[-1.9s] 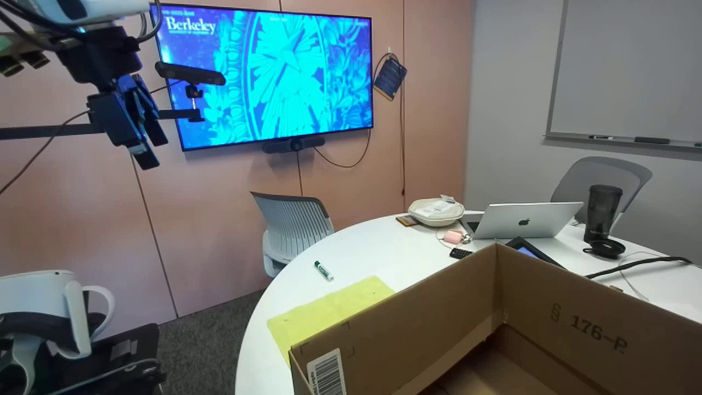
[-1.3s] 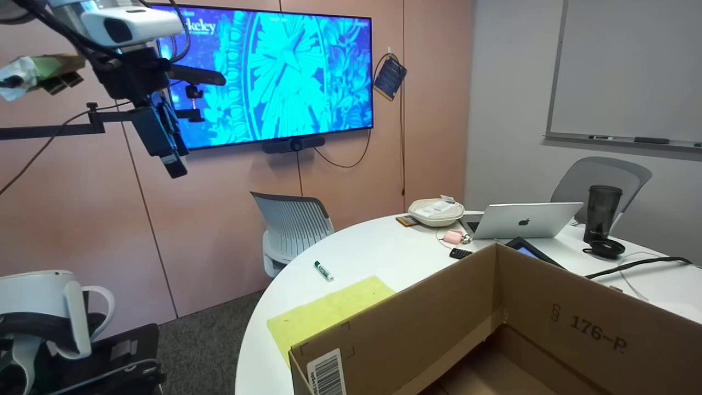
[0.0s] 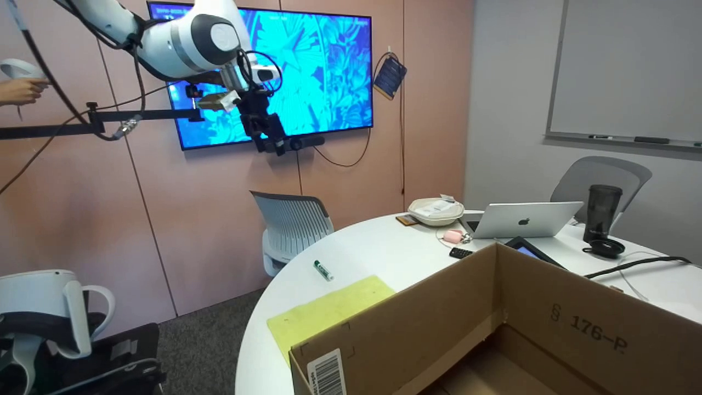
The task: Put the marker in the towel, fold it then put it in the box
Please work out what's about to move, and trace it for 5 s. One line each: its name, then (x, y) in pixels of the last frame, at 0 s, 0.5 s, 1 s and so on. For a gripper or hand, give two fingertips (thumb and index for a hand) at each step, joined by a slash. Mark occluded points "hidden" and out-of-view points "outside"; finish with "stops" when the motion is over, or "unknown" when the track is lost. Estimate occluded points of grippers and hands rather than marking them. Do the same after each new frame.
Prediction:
human hand on the left: (35, 79)/(50, 83) (43, 114)/(62, 118) (40, 136)/(59, 140) (57, 148)/(77, 150) (62, 157)/(82, 159) (57, 166)/(77, 168) (59, 175)/(79, 178) (59, 183)/(79, 186) (44, 186)/(61, 188) (28, 189)/(43, 190) (15, 191)/(27, 191)
gripper: (283, 154)/(265, 152) (312, 181)/(292, 177) (328, 211)/(307, 204) (325, 223)/(304, 216) (323, 226)/(302, 219) (322, 232)/(300, 226) (321, 238)/(297, 234) (325, 244)/(301, 241) (328, 250)/(303, 252) (327, 251)/(302, 252) (330, 256)/(305, 256)

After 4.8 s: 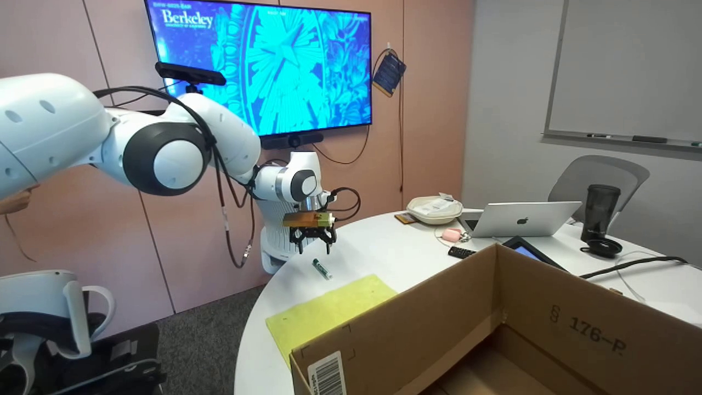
green marker: (322, 270) (322, 270) (322, 270) (322, 270) (322, 270) (322, 270) (322, 270) (325, 270) (328, 270) (331, 263) (333, 252)
human hand on the left: (19, 191)/(32, 191) (9, 191)/(20, 191) (14, 185)/(28, 188) (29, 196)/(46, 197) (40, 205)/(60, 204) (53, 213)/(73, 211) (58, 218)/(76, 217) (53, 217)/(71, 217) (44, 208)/(61, 207) outside outside
gripper: (329, 252)/(304, 253) (332, 264)/(307, 263) (334, 263)/(309, 262) (329, 262)/(303, 262) (329, 268)/(303, 267) (332, 268)/(307, 268) (339, 272)/(314, 273) (339, 273)/(322, 274) (332, 273)/(328, 273) (334, 271)/(330, 271) (337, 253)/(333, 253)

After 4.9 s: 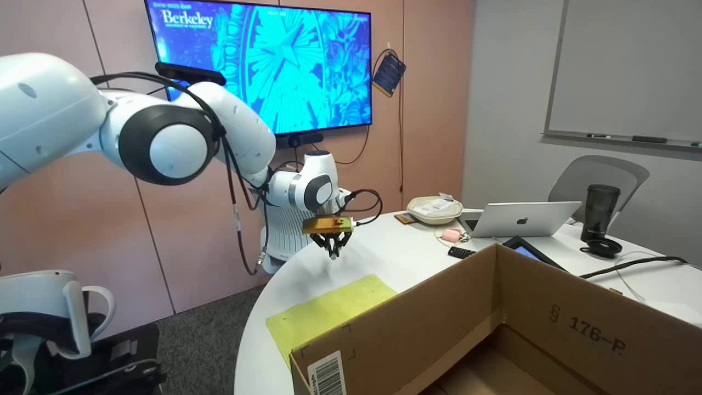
green marker: (333, 252) (330, 250) (336, 273) (339, 288) (342, 302) (345, 316) (348, 320) hidden hidden hidden hidden
gripper: (338, 255)/(333, 255) (334, 251)/(329, 252) (339, 276)/(334, 277) (345, 310)/(339, 312) (345, 314)/(339, 316) (348, 318)/(343, 321) (354, 322)/(349, 325) (361, 329)/(356, 331) (364, 332)/(360, 335) (374, 331)/(353, 341) (382, 319)/(350, 331)

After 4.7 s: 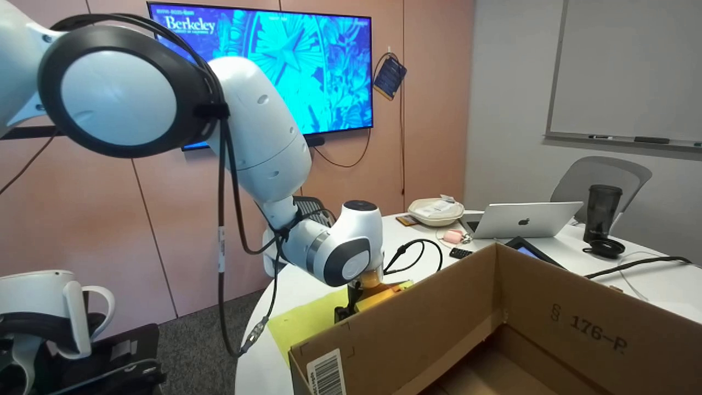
human hand on the right: outside (76, 258)/(82, 257) (78, 258)/(84, 256) (83, 260)/(90, 258) (108, 255)/(114, 252) (127, 247)/(133, 245) (121, 246)/(128, 243) (115, 246)/(121, 243) stops
gripper: (379, 327)/(351, 341) (378, 311)/(343, 317) (354, 287)/(321, 283) (344, 281)/(318, 269) (330, 300)/(315, 279) (299, 311)/(300, 286) (262, 335)/(280, 309) (260, 357)/(290, 331) outside/(310, 372) outside/(317, 387) outside/(335, 388)

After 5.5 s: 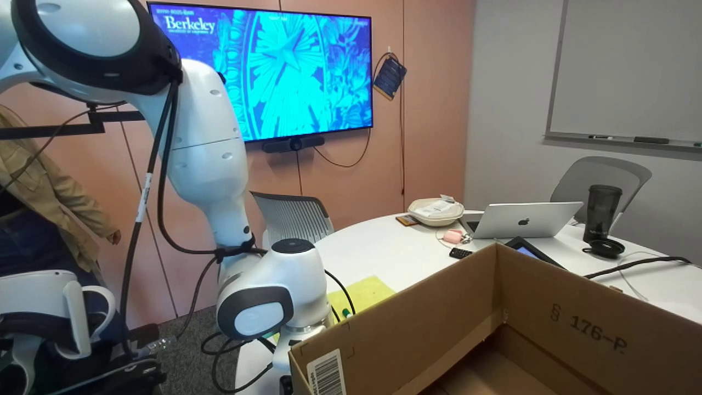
yellow towel: (343, 323) (343, 323) (342, 324) (340, 326) (340, 325) (341, 324) (345, 317) (353, 313) (358, 313) (364, 313) (370, 314)
human hand on the right: (112, 245)/(117, 244) (112, 247)/(117, 245) (109, 248)/(116, 246) (107, 249)/(113, 247) (122, 247)/(128, 245) (142, 244)/(148, 242) (157, 239)/(163, 237) (163, 235)/(169, 233) stops
gripper: outside/(344, 391) outside outside (315, 392)/(317, 391) (309, 386)/(311, 385) (332, 364)/(334, 363) (360, 322)/(361, 321) (386, 312)/(387, 311) (412, 332)/(412, 332) (431, 334)/(431, 334) (419, 333)/(438, 326)

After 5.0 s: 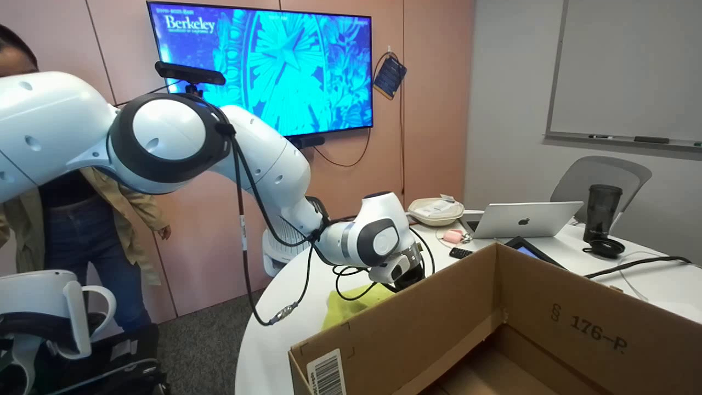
human hand on the right: (162, 240)/(168, 237) (140, 248)/(146, 246) (113, 251)/(120, 249) (105, 248)/(111, 245) (110, 241)/(115, 239) stops
gripper: (419, 333)/(438, 326) (400, 307)/(431, 290) (365, 289)/(391, 268) (325, 309)/(346, 282) (312, 322)/(327, 293) (317, 338)/(332, 310) (321, 341)/(334, 315) (318, 352)/(332, 326) (322, 350)/(331, 332) (328, 341)/(329, 340) (341, 329)/(342, 328)

